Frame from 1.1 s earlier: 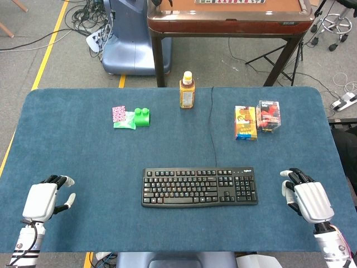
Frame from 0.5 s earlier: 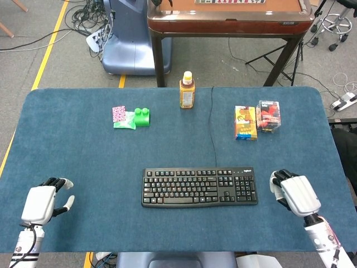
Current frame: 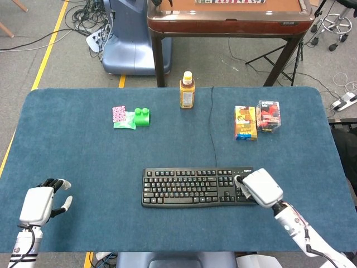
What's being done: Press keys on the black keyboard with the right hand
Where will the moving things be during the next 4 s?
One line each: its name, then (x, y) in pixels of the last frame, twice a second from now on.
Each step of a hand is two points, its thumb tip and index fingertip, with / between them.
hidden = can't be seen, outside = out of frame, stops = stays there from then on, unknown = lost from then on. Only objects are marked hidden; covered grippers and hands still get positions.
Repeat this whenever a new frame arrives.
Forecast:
right robot hand: (242, 186)/(237, 181) (217, 188)/(210, 183) (202, 192)/(194, 187) (195, 196)/(187, 192) (190, 199)/(183, 197) (188, 199)/(181, 197) (188, 197)/(178, 194) (217, 186)/(204, 177) (255, 186)/(244, 170)

